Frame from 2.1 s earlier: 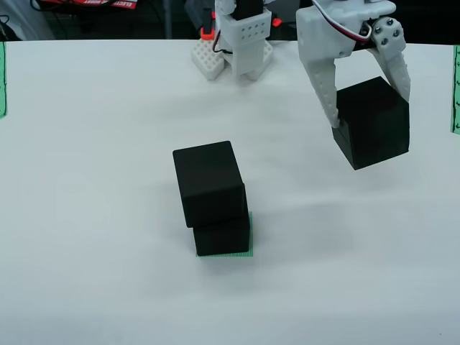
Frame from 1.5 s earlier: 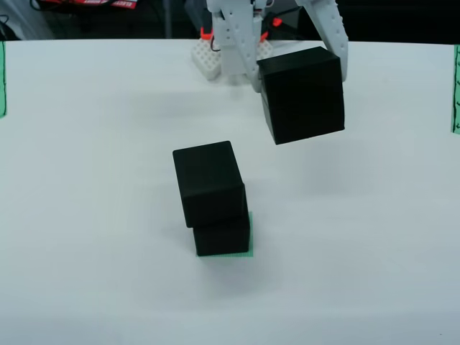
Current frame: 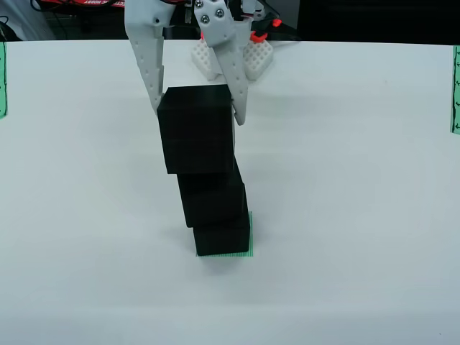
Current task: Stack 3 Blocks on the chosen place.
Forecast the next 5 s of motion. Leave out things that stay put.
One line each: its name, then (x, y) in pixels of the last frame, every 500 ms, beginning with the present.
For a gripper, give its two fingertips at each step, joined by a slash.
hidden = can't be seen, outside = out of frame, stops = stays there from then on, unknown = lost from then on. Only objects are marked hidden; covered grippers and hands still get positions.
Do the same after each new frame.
black cube: (197, 129) (195, 130) (193, 132) (195, 134) (187, 134) (189, 135) (191, 135) stops
black cube: (209, 183) (208, 178) (206, 172) stops
white robot gripper: (160, 119)/(240, 124) (158, 126)/(238, 130) (157, 133)/(236, 137) (155, 134)/(238, 138) (147, 134)/(231, 139) (143, 134)/(237, 137) (139, 134)/(243, 135) (136, 134)/(249, 132) outside outside outside

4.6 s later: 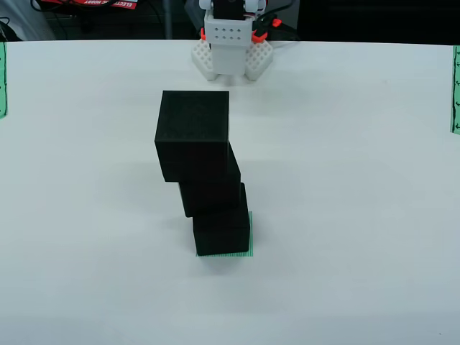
black cube: (193, 136) (193, 136) (193, 136) (193, 136) (193, 136) (193, 136) (193, 136) (194, 139) (195, 143) (196, 148) (196, 149)
black cube: (206, 175) (206, 175) (206, 175) (206, 175) (206, 175) (206, 175) (206, 175) (206, 178) (207, 182) (207, 186) (207, 187)
white robot gripper: outside outside (159, 82)/(167, 84) (167, 114)/(175, 116) (181, 133)/(189, 135) (191, 144)/(199, 146) (197, 149)/(205, 151) (202, 153)/(209, 155) (206, 157)/(214, 159) (213, 159)/(221, 161) (223, 156)/(231, 158)

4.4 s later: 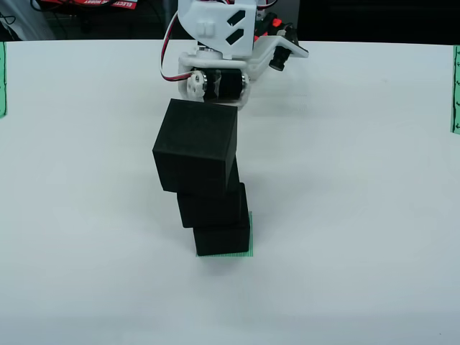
white robot gripper: (211, 160)/(219, 161) (221, 157)/(229, 158) (241, 146)/(249, 148) (240, 137)/(243, 138) (227, 136)/(228, 138) (213, 137)/(212, 141) (212, 131)/(210, 135) stops

